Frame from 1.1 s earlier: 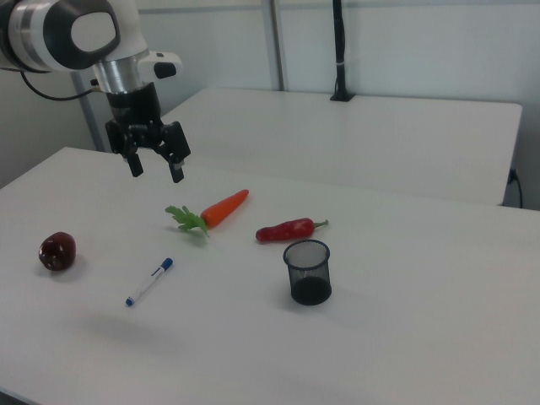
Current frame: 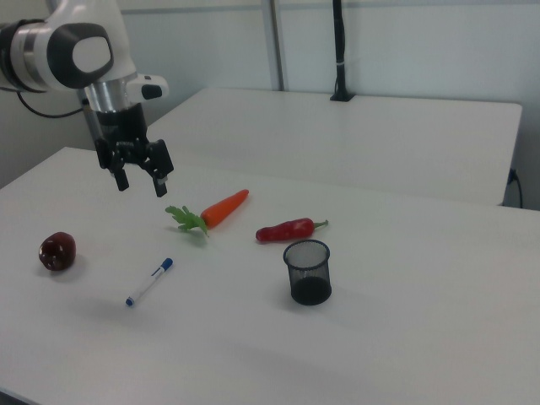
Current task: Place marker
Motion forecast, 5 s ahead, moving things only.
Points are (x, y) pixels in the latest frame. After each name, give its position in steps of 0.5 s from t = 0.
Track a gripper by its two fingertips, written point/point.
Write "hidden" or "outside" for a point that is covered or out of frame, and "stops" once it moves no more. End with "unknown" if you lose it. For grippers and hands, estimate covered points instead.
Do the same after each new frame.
white marker with blue cap: (149, 282) (149, 282) (149, 282) (149, 282) (149, 282) (148, 281) (148, 281) (145, 264) (142, 246) (169, 215) (205, 186)
gripper: (161, 193)/(126, 188) (162, 216)/(129, 211) (165, 244)/(134, 237) (172, 265)/(144, 257) (164, 274)/(148, 270) (159, 274)/(151, 272) (158, 276)/(151, 274) (157, 274)/(152, 272) (154, 248)/(149, 247) (161, 203)/(156, 201) (222, 177)/(217, 176)

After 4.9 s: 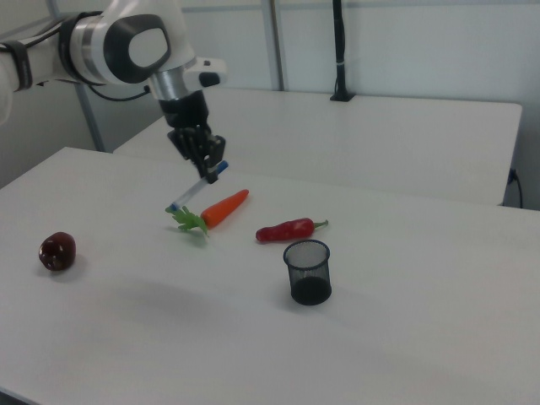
white marker with blue cap: (199, 186) (246, 188) (292, 190) (318, 200) (317, 221) (315, 237) (312, 250) (309, 263) stops
gripper: (211, 182)/(206, 180) (287, 157)/(281, 155) (326, 161)/(319, 160) (324, 201)/(318, 199) (324, 218)/(318, 216) (331, 220)/(308, 212) (329, 212)/(296, 201) (289, 194)/(257, 186) (223, 185)/(190, 180) (184, 172)/(148, 167) (183, 178)/(146, 172)

